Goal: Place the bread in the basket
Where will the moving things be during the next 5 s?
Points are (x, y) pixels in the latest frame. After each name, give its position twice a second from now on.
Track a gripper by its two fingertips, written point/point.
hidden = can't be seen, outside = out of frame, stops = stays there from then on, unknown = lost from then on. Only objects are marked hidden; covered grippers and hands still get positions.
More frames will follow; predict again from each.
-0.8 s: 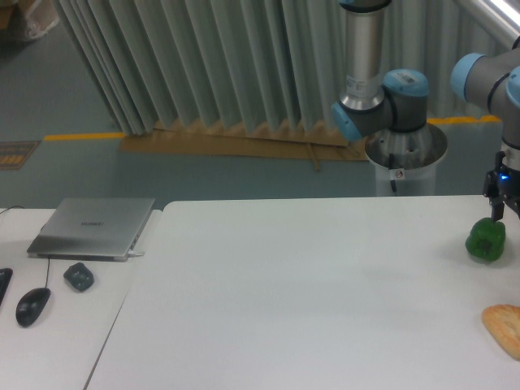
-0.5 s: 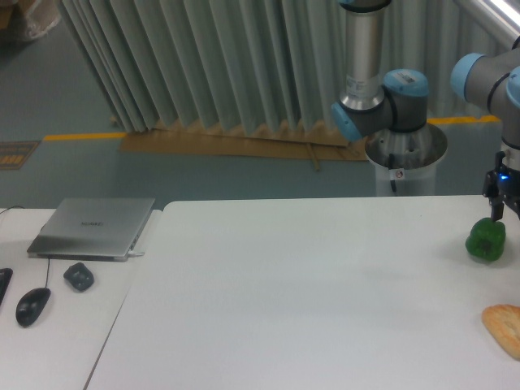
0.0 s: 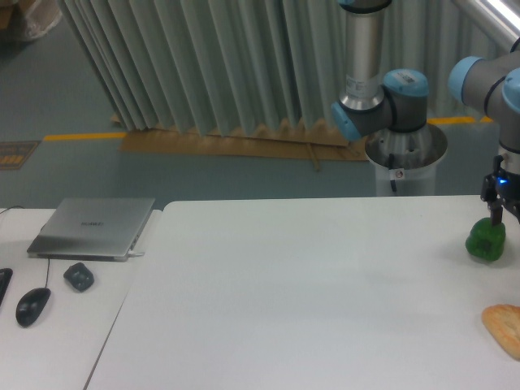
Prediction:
flat golden bread: (506, 331) (506, 331) (506, 331) (506, 331) (506, 331) (505, 331) (500, 330) (504, 332) (496, 304) (489, 268) hidden
gripper: outside/(497, 224) outside/(495, 233) outside/(513, 247) outside/(517, 272) outside outside outside/(509, 309) outside outside/(515, 294) (509, 269)/(499, 262) outside

